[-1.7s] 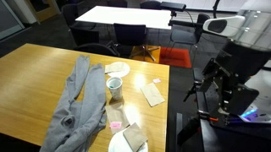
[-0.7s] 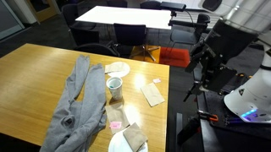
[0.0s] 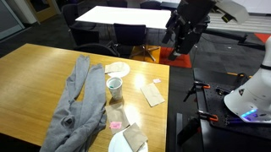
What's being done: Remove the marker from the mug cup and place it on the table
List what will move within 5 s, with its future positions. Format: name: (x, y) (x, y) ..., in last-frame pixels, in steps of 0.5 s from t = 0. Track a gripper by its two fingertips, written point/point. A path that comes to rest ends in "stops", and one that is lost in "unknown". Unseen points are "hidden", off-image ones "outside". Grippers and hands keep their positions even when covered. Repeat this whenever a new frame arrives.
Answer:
gripper: (163, 43)/(170, 59) (148, 42)/(157, 55) (132, 49)/(140, 63) (126, 56)/(132, 70) (124, 59)/(130, 71) (124, 59)/(129, 71) (122, 61)/(129, 73) (119, 62)/(128, 73) (117, 64)/(128, 75) (117, 67)/(129, 75) (115, 67)/(128, 76)

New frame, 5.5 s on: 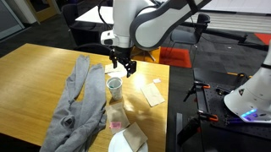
gripper: (115, 68)/(128, 76) (115, 70)/(125, 76) (113, 74)/(122, 79) (113, 77)/(119, 81) (112, 79)/(117, 82) (111, 81)/(116, 84) (111, 82)/(116, 85) (110, 84)/(115, 87) (110, 85)/(115, 87) stops

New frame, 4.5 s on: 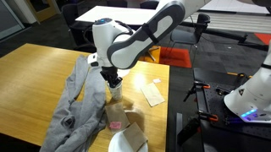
green marker: (115, 92) (114, 91) (114, 90) (111, 82) (109, 75) (112, 67) (121, 63) (132, 61) (138, 61) (142, 68) (142, 75)
gripper: (111, 86)/(114, 87) (111, 86)/(113, 87) (110, 84)/(111, 84) (107, 77)/(109, 77) (106, 68)/(107, 70) (107, 58)/(109, 59) (118, 55)/(120, 56) (131, 52)/(132, 54) (136, 52)/(137, 53) (139, 61)/(139, 62) (138, 69)/(139, 70)

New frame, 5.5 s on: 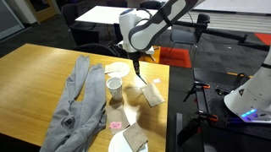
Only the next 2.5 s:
green marker: (142, 79) (140, 81) (136, 83) stops
gripper: (138, 72)/(138, 74) (137, 73)/(137, 75) (135, 72)/(135, 76) (131, 61)/(131, 70) (127, 47)/(127, 57) (129, 35)/(129, 48)

